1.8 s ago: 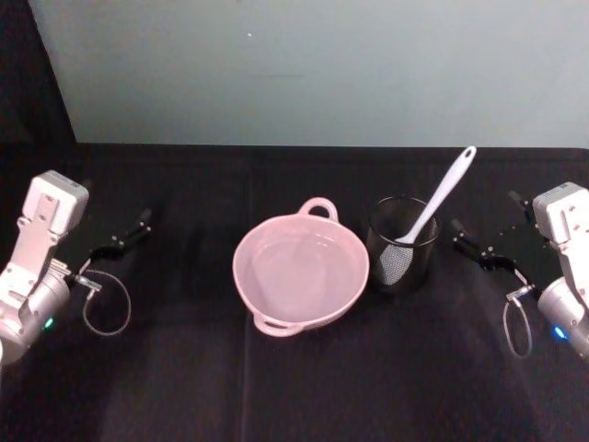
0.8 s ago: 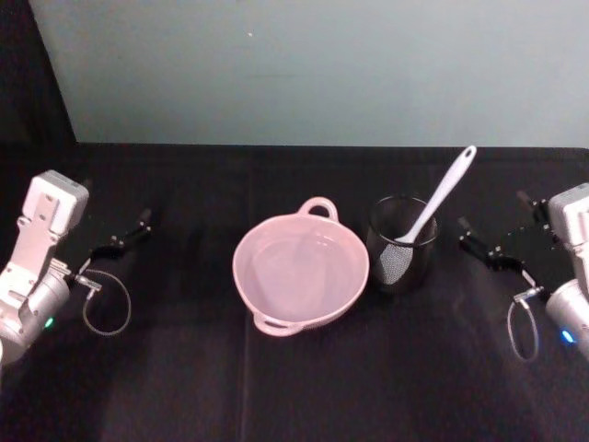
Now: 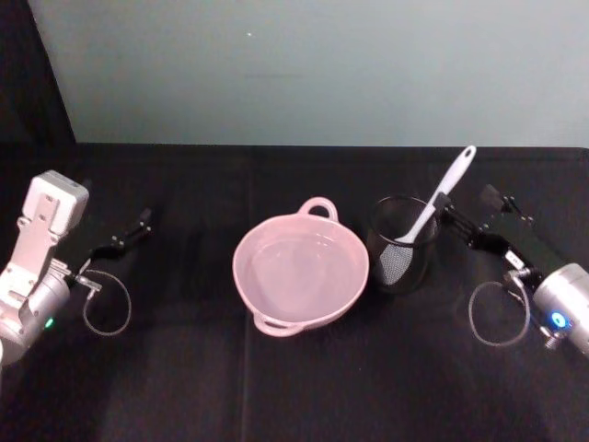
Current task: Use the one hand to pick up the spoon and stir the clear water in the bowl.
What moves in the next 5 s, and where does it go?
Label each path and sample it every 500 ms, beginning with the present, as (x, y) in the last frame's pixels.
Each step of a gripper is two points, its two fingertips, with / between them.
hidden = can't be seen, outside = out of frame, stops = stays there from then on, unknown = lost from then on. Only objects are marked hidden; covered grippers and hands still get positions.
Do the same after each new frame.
white silicone spatula: (425, 217) (425, 217) (425, 217) (425, 217) (424, 217) (424, 206) (421, 173) (416, 146) (414, 140) (405, 142) (342, 184)
robot's right gripper: (437, 201)/(483, 192) (424, 176)/(463, 178) (434, 162)/(469, 169) (441, 155)/(472, 164) (451, 155)/(467, 160) (459, 145)/(463, 146) (444, 99)/(449, 97) (425, 69)/(431, 65) (424, 68)/(430, 65) (422, 68)/(428, 65) (333, 109)/(338, 105)

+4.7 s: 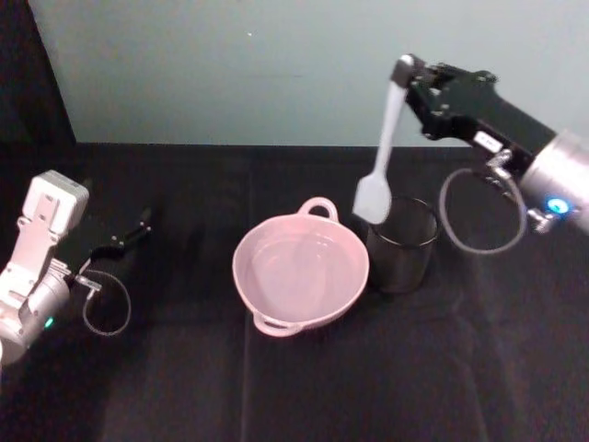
white silicone spatula: (385, 145) (314, 211) (282, 235) (286, 210) (302, 195) (306, 214) (293, 223) (275, 209) (310, 199) (323, 213) (292, 221)
robot's right gripper: (397, 71)/(403, 68) (311, 145)/(316, 141) (278, 172)/(282, 168) (267, 149)/(271, 146) (309, 126)/(314, 123) (331, 151)/(336, 148) (288, 168)/(293, 164) (264, 149)/(269, 145) (315, 129)/(320, 126) (335, 149)/(340, 146) (281, 167)/(286, 164)

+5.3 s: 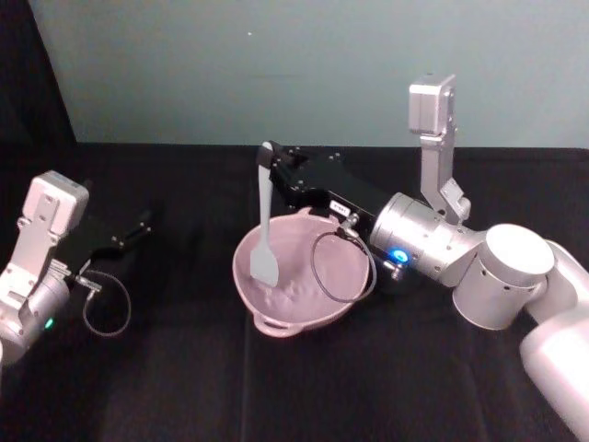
white silicone spatula: (265, 219) (289, 195) (282, 207) (274, 218) (282, 218) (313, 200) (327, 209) (291, 223) (283, 206) (294, 202) (300, 215)
robot's right gripper: (261, 156)/(266, 152) (286, 132)/(291, 130) (332, 143)/(337, 140) (301, 165)/(306, 161) (259, 149)/(264, 145) (304, 126)/(309, 123) (333, 146)/(338, 142) (287, 166)/(292, 162) (269, 140)/(274, 136) (329, 121)/(334, 118) (346, 137)/(351, 134)

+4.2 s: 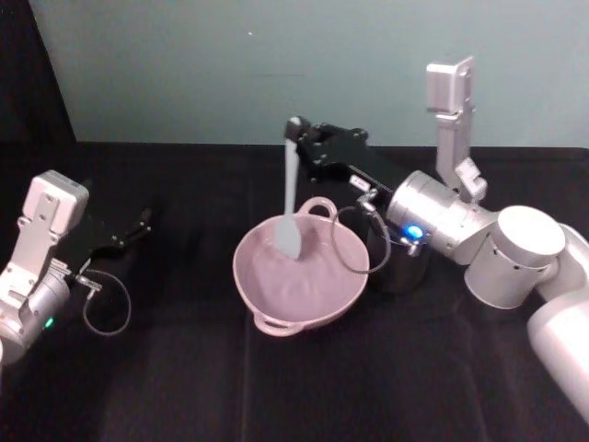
white silicone spatula: (290, 193) (296, 207) (302, 221) (302, 223) (294, 209) (302, 204) (334, 214) (294, 237) (261, 223) (300, 210) (329, 204)
robot's right gripper: (289, 130)/(294, 127) (344, 125)/(349, 122) (337, 148)/(342, 145) (279, 170)/(284, 166) (260, 151)/(265, 147) (314, 134)/(319, 131) (336, 150)/(341, 147) (290, 176)/(296, 172) (252, 160)/(257, 156) (292, 133)/(297, 130) (337, 139)/(342, 136)

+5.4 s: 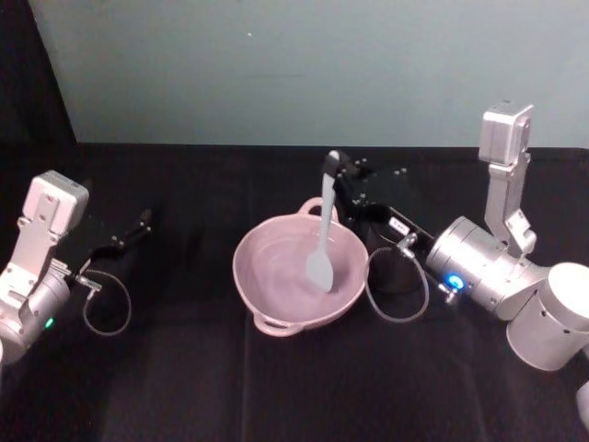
white silicone spatula: (325, 227) (277, 230) (285, 205) (324, 203) (320, 216) (292, 225) (276, 226) (309, 196) (348, 163) (402, 128) (415, 166)
robot's right gripper: (327, 163)/(332, 160) (272, 171)/(277, 167) (278, 139)/(283, 137) (334, 136)/(339, 134) (325, 162)/(330, 159) (272, 188)/(277, 184) (254, 166)/(259, 163) (305, 134)/(310, 131) (344, 91)/(349, 88) (428, 49)/(434, 48) (444, 91)/(449, 90)

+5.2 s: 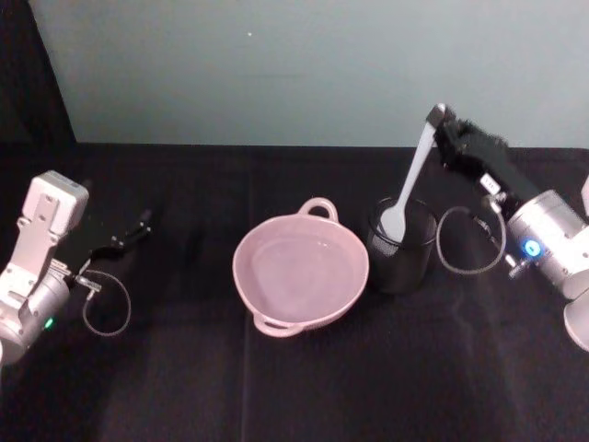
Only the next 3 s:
white silicone spatula: (408, 187) (408, 211) (419, 214) stops
robot's right gripper: (432, 115)/(437, 114) (437, 142)/(441, 143) (450, 156)/(463, 160) (456, 165)/(487, 175) (478, 221)/(531, 216) (457, 203)/(510, 188) (455, 203)/(509, 184)

